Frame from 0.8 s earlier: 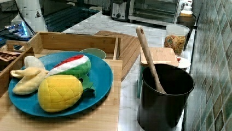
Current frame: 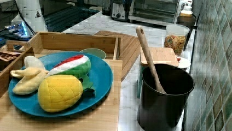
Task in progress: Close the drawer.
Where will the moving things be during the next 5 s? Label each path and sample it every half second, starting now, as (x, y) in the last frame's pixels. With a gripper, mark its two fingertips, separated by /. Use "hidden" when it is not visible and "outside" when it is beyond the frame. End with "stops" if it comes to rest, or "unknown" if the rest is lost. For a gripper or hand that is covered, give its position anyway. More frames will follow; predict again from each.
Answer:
wooden drawer: (74, 50) (74, 50) (74, 50) (74, 50) (74, 50) (74, 50) (74, 50) (74, 51) (73, 53) (72, 56) hidden
robot gripper: (126, 13)/(127, 12) (122, 15)/(123, 14) (118, 17)/(119, 16) (113, 18)/(115, 18) (105, 25)/(106, 24) (96, 32)/(98, 31) (92, 35)/(93, 34) (87, 37)/(88, 36) (85, 40)/(86, 40) (82, 44)/(84, 44) (76, 52)/(78, 51)

